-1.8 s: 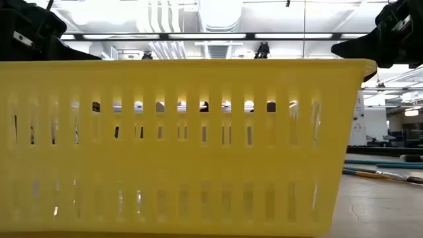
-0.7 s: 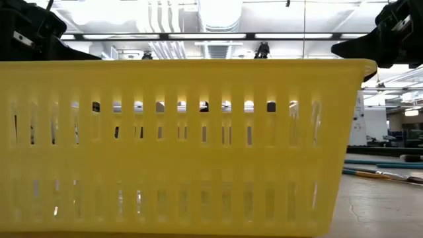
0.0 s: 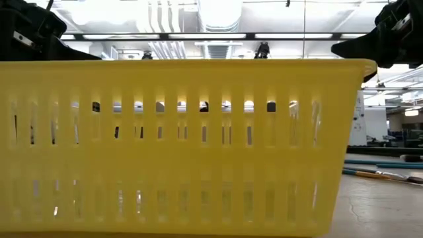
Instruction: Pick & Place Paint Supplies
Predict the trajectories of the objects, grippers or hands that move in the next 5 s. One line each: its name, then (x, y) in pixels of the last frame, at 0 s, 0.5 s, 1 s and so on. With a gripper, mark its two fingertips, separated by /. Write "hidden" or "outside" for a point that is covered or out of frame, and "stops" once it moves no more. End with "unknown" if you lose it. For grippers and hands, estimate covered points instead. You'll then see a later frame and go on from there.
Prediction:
right gripper: (332, 49)/(357, 81) (335, 22)/(356, 61) (330, 35)/(338, 37) (302, 41)/(307, 41) (290, 74)/(297, 75) (276, 96)/(288, 97) (262, 118)/(279, 118) (261, 125)/(280, 125) (263, 130)/(284, 130) (264, 140)/(286, 140) (262, 152)/(282, 152)

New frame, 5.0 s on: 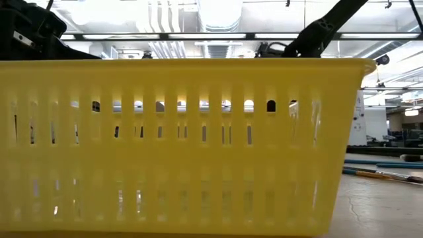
right gripper: (262, 152)/(282, 152) (266, 157)/(278, 157) (266, 153)/(275, 153) (262, 145)/(270, 145) (245, 124)/(253, 124) (228, 109)/(236, 109) (213, 122)/(221, 122) (214, 136)/(221, 136) (215, 137)/(222, 137) (218, 139)/(225, 139) (221, 143)/(229, 143)

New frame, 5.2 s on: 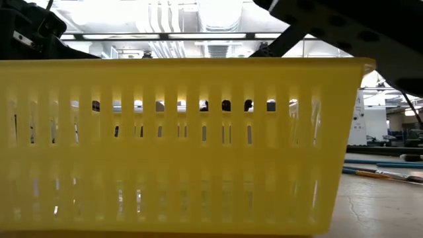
right gripper: (222, 143)/(229, 143) (223, 143)/(230, 143) (223, 143)/(230, 143) (223, 144)/(231, 144) (225, 145)/(232, 145) (225, 147)/(235, 147) (225, 149)/(239, 149) (225, 149)/(241, 149) (227, 143)/(244, 143) (228, 127)/(246, 127) (223, 106)/(243, 106)

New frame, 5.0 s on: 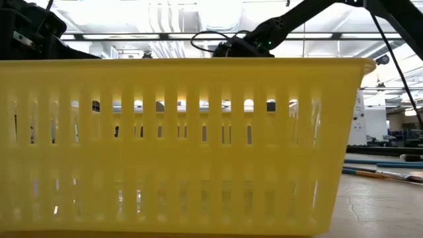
right gripper: (223, 106)/(243, 106) (197, 93)/(221, 94) (180, 94)/(206, 96) (185, 111)/(210, 113) (186, 131)/(213, 132) (191, 138)/(217, 140) (193, 144)/(219, 145) (190, 152)/(214, 153) (194, 160)/(211, 160) (200, 160)/(206, 160) (200, 150)/(206, 150)

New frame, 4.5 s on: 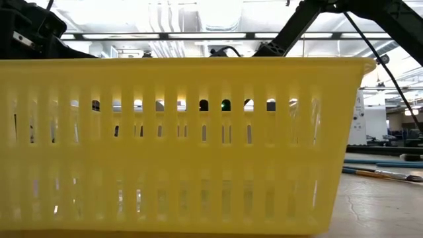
right gripper: (200, 160)/(206, 160) (200, 150)/(206, 150) (200, 140)/(206, 140) (223, 106)/(229, 106) (239, 122)/(245, 122) (243, 135)/(252, 135) (239, 138)/(252, 138) (236, 142)/(253, 142) (225, 132)/(245, 132) (210, 114)/(233, 114) (200, 125)/(225, 125)

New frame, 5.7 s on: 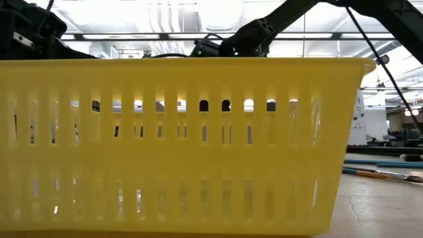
right gripper: (196, 156)/(222, 156) (196, 159)/(220, 159) (199, 159)/(216, 159) (202, 159)/(213, 159) (202, 159)/(213, 159) (201, 142)/(213, 142) (206, 121)/(218, 121) (218, 124)/(229, 124) (220, 130)/(230, 130) (218, 131)/(231, 131) (215, 131)/(233, 131)

